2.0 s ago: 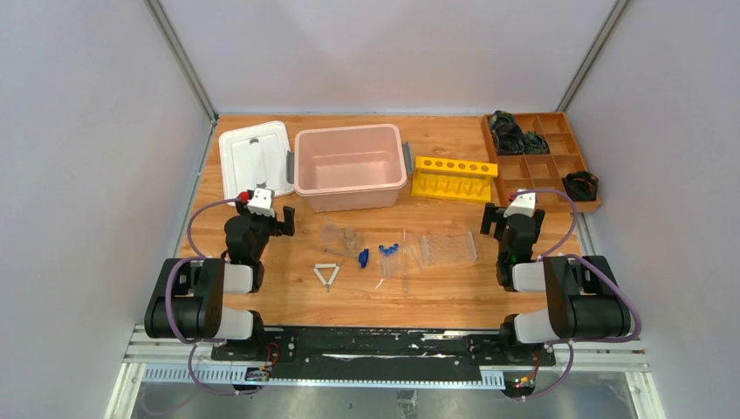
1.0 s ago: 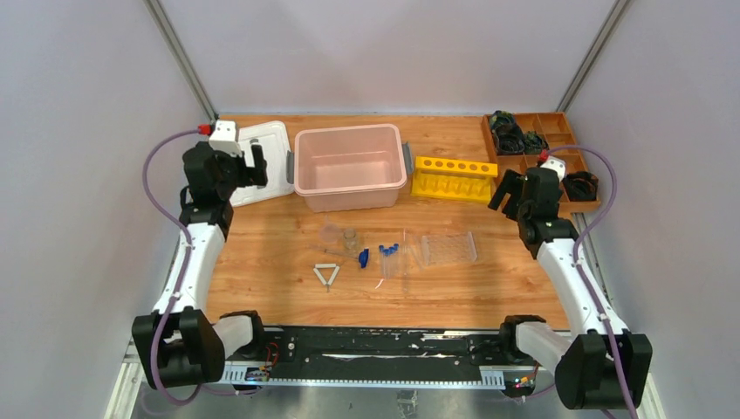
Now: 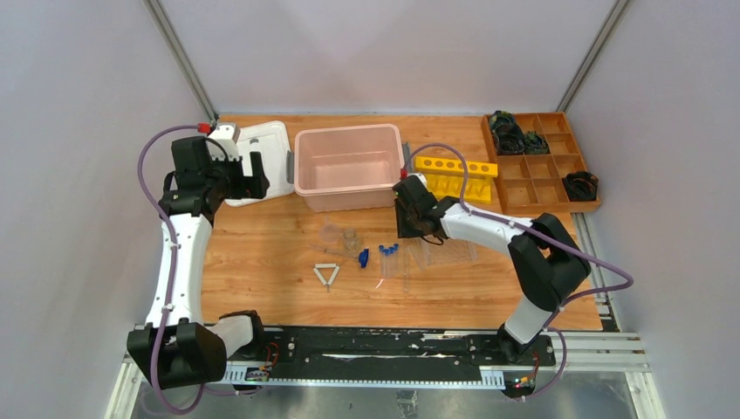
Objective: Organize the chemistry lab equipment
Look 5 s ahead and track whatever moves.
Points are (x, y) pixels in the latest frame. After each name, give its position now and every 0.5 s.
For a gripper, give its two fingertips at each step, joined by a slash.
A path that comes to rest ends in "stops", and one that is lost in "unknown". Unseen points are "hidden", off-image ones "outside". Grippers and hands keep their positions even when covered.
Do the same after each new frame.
long glass test tube: (405, 262) (405, 262) (405, 262) (405, 262) (405, 261) (399, 243) (378, 198) (339, 195) (329, 185) (327, 186) (323, 195)
robot's left gripper: (234, 180)/(268, 182) (237, 181)/(270, 184) (237, 180)/(271, 184) (237, 181)/(272, 185) (241, 178)/(275, 184) (245, 173)/(278, 180) (291, 180)/(315, 196) (318, 195)/(335, 213) (328, 199)/(339, 211) (332, 200)/(334, 203) (327, 205)/(329, 209)
robot's right gripper: (400, 232)/(409, 231) (398, 228)/(407, 228) (398, 235)/(413, 234) (399, 235)/(410, 235) (401, 238)/(407, 237) (400, 225)/(405, 225) (378, 171)/(384, 172) (330, 159)/(336, 159) (325, 148)/(331, 148) (325, 153)/(346, 152) (320, 175)/(338, 171)

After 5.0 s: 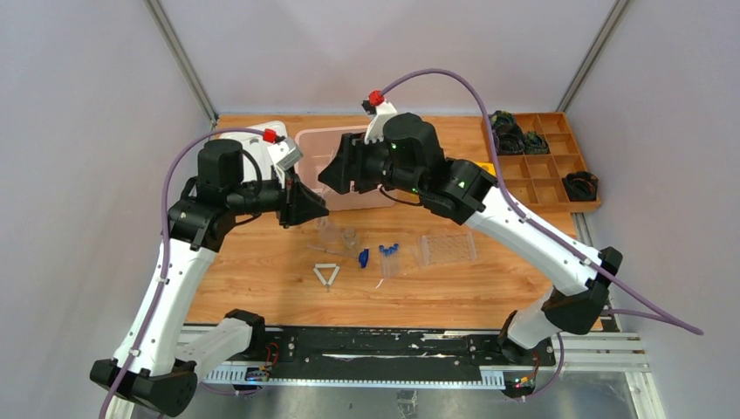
long glass test tube: (323, 196) (332, 204) hidden hidden hidden hidden hidden hidden hidden hidden (466, 172)
robot's left gripper: (327, 205)/(329, 209) (314, 190)/(334, 214) (305, 190)/(330, 209) (303, 192)/(328, 210) (303, 192)/(328, 210) (303, 193)/(328, 210) (303, 193)/(329, 210) (303, 192)/(328, 210) (302, 192)/(328, 210) (294, 186)/(321, 205) (289, 188)/(317, 207)
robot's right gripper: (320, 176)/(337, 172) (355, 169)/(360, 168) (462, 149)/(468, 149) (468, 137)/(473, 137) (466, 140)/(471, 141) (468, 142)/(473, 143) (464, 151)/(469, 151) (461, 157)/(469, 159) (456, 158)/(474, 160) (418, 173)/(426, 173) (404, 235)/(408, 235)

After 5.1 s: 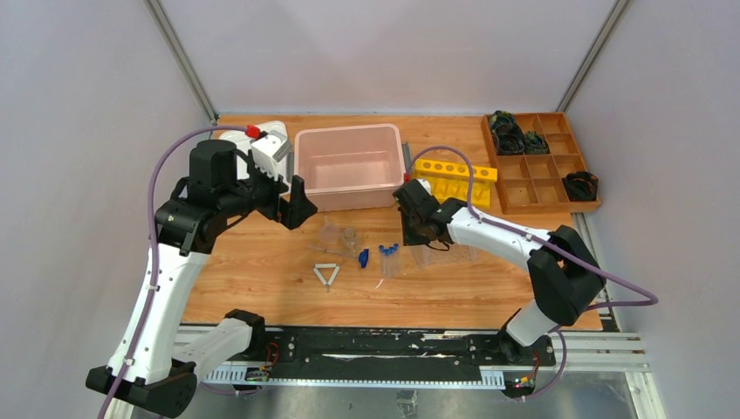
second glass test tube: (414, 252) (414, 252) (413, 253) (397, 235) (361, 206) (333, 196) (320, 193) (318, 206) (316, 215) (334, 201) hidden
robot's left gripper: (288, 188)/(317, 207) (289, 186)/(318, 205) (289, 183)/(317, 203) (293, 185)/(320, 205) (308, 199)/(328, 221) (323, 198)/(332, 213) (328, 204)/(329, 205) (323, 217)/(325, 220) (320, 223)/(321, 226) (312, 209)/(325, 235) (291, 192)/(318, 212)
robot's right gripper: (406, 241)/(410, 240) (408, 251)/(418, 250) (411, 254)/(415, 254) (404, 220)/(404, 220) (348, 193)/(348, 193) (319, 182)/(319, 182) (312, 179)/(324, 175) (311, 185)/(330, 177) (311, 205)/(320, 201) (317, 197)/(319, 196) (423, 164)/(426, 164)

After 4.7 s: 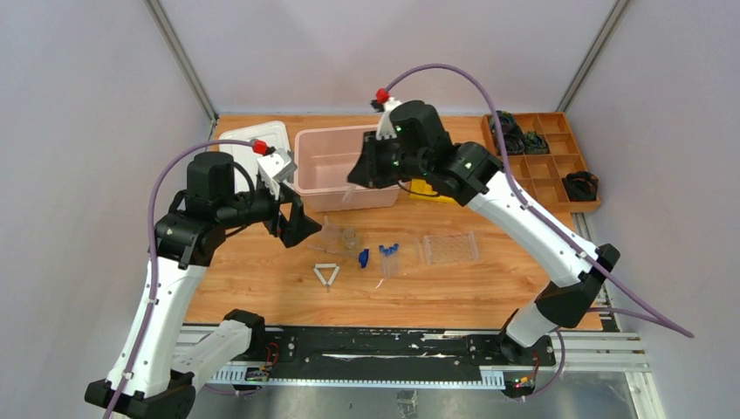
second glass test tube: (349, 191) hidden hidden hidden hidden hidden hidden hidden (443, 171) stops
robot's left gripper: (300, 197)/(322, 225) (290, 195)/(317, 214) (288, 199)/(315, 219) (287, 204)/(313, 224) (288, 204)/(314, 225) (288, 203)/(314, 225) (287, 203)/(313, 225) (287, 202)/(313, 224) stops
robot's right gripper: (351, 177)/(353, 177) (442, 167)/(445, 167) (440, 159)/(442, 159) (438, 164)/(440, 164) (438, 167)/(440, 167) (436, 174)/(439, 174) (431, 179)/(440, 178) (421, 184)/(428, 183) (408, 232)/(417, 231) (408, 245)/(417, 244) (412, 245)/(412, 245)

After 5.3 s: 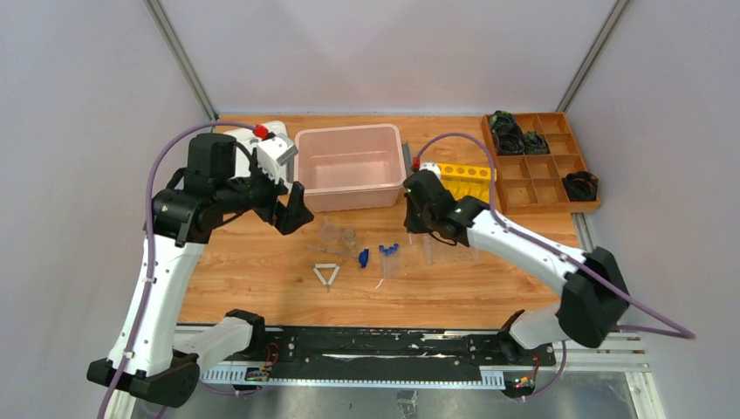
third glass test tube: (410, 229) (342, 207) hidden hidden (315, 207) (316, 212) (385, 192) hidden hidden hidden hidden
robot's left gripper: (288, 191)/(314, 215) (304, 203)/(325, 222) (317, 208)/(326, 216) (319, 209)/(321, 211) (316, 217)/(318, 220) (316, 223)/(318, 226) (305, 205)/(325, 229) (298, 197)/(322, 220) (295, 199)/(319, 221) stops
robot's right gripper: (409, 223)/(409, 223) (336, 191)/(336, 191) (314, 187)/(314, 187) (301, 181)/(321, 179) (308, 197)/(324, 194) (310, 200)/(314, 199) (370, 184)/(373, 184) (479, 170)/(482, 171) (483, 164)/(486, 165) (480, 168)/(483, 169) (478, 171)/(481, 172)

